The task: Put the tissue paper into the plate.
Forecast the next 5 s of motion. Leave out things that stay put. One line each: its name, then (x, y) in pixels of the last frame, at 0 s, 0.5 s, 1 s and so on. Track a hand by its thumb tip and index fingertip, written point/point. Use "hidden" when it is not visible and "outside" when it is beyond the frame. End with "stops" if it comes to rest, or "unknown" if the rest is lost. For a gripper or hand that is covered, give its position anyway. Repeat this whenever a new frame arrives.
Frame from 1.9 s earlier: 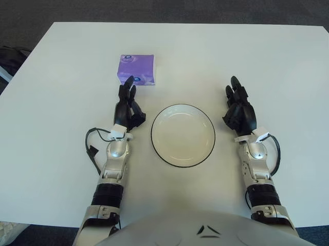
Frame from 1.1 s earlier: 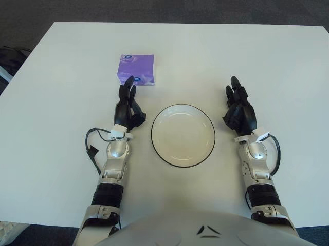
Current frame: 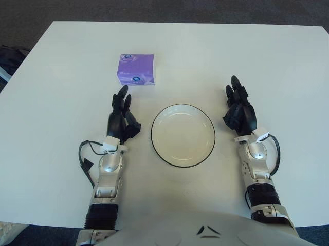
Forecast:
left robot hand: (127, 110)/(126, 85) (111, 105)/(94, 65) (83, 91)/(44, 48) (84, 92)/(46, 49) (86, 92)/(48, 50) (91, 88)/(57, 46) (109, 66)/(91, 23) (127, 44)/(125, 0) (126, 45)/(134, 0) (129, 49)/(137, 2) (134, 60)/(145, 19)
right robot hand: (229, 101)/(233, 76) (228, 100)/(232, 75) (229, 99)/(234, 74) (229, 99)/(234, 74) (228, 98)/(234, 74) (228, 97)/(233, 73) (227, 94)/(232, 69) (226, 91)/(230, 66) stops

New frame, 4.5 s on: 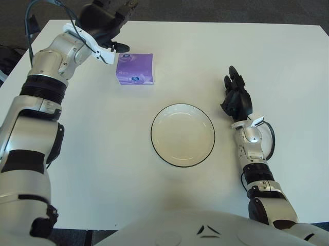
left robot hand: (129, 49)/(137, 2) (134, 60)/(145, 19) (139, 71)/(152, 36) (142, 78)/(156, 47) (140, 80)/(151, 50) (137, 79)/(145, 50) (136, 77)/(143, 49) (136, 77)/(141, 49) (137, 77)/(141, 50) (138, 78)/(141, 51) (139, 80)/(142, 52)

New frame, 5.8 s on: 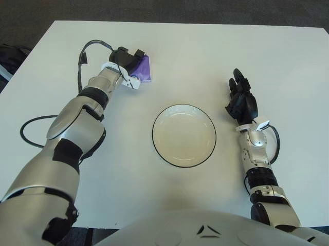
purple tissue pack: (132, 69) (132, 70) (132, 70) (139, 67) (151, 60) (164, 59) (175, 74) (181, 103) (183, 117) (184, 128) (184, 125)
left robot hand: (137, 78)/(142, 57) (136, 79)/(142, 58) (135, 80)/(142, 58) (139, 78)/(151, 55) (147, 74)/(166, 49) (155, 74)/(181, 47) (160, 89)/(194, 66) (162, 116)/(201, 98) (163, 129)/(204, 115) (163, 138)/(206, 128) (162, 133)/(205, 126)
right robot hand: (231, 94)/(235, 69) (231, 94)/(235, 69) (231, 94)/(235, 69) (231, 94)/(235, 69) (231, 93)/(235, 68) (230, 93)/(234, 68) (230, 92)/(234, 68) (231, 90)/(234, 66) (232, 89)/(234, 65) (233, 89)/(235, 65) (234, 88)/(236, 65)

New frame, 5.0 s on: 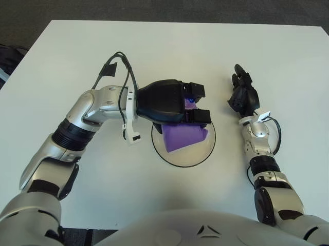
purple tissue pack: (184, 125) (186, 128) (188, 132) stops
left robot hand: (162, 133)/(205, 126) (167, 133)/(214, 118) (173, 133)/(223, 110) (174, 132)/(225, 105) (172, 129)/(223, 103) (163, 104)/(199, 73) (154, 78)/(175, 43) (144, 53)/(151, 12) (135, 60)/(138, 25) (132, 76)/(132, 50) (134, 85)/(130, 59)
right robot hand: (234, 88)/(236, 65) (233, 89)/(236, 63) (231, 90)/(235, 61) (232, 91)/(237, 62) (235, 92)/(240, 66) (236, 92)/(241, 66) stops

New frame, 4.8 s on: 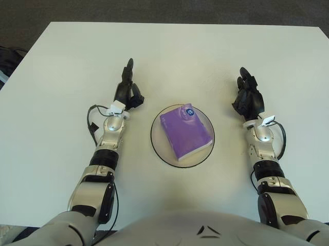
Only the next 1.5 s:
left robot hand: (134, 84)/(131, 58) (133, 85)/(129, 60) (133, 87)/(127, 62) (132, 88)/(125, 64)

